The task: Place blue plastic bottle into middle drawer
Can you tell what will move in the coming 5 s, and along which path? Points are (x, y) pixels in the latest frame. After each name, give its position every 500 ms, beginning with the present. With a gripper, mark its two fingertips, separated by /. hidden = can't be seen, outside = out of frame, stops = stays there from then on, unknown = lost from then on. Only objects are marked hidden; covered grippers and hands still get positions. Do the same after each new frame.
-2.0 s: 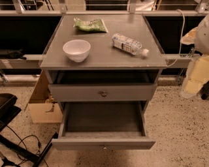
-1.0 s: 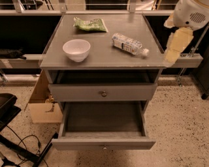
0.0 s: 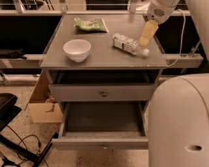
clear plastic bottle with blue and white label: (129, 45) (129, 45) (129, 45) (129, 46) (132, 45) (137, 43) (142, 40) (155, 32) (156, 37) (144, 73) (136, 93)
robot gripper with yellow fingers: (140, 48)/(145, 22) (129, 52)/(135, 29) (122, 55)/(128, 34) (122, 53)/(127, 38) (126, 49)/(130, 38) (131, 47)/(136, 36) (136, 45)/(142, 34) (147, 38)/(154, 24) (147, 45)/(156, 27) (137, 80)/(143, 65) (130, 100)/(136, 86)

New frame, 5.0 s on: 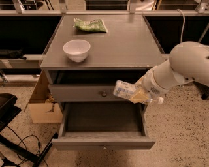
clear plastic bottle with blue and white label: (136, 93) (134, 96) (127, 101) (121, 108) (116, 114) (114, 120) (114, 125) (114, 125) (110, 124) (107, 123) (106, 121)
robot gripper with yellow fingers: (130, 100)/(136, 86) (127, 104)/(133, 89) (121, 108)/(126, 95) (115, 114)/(119, 101) (110, 121)/(114, 109) (109, 126)/(113, 114) (109, 131)/(113, 120) (110, 133)/(114, 119) (111, 136)/(116, 115) (111, 139)/(117, 112) (118, 144)/(124, 110)

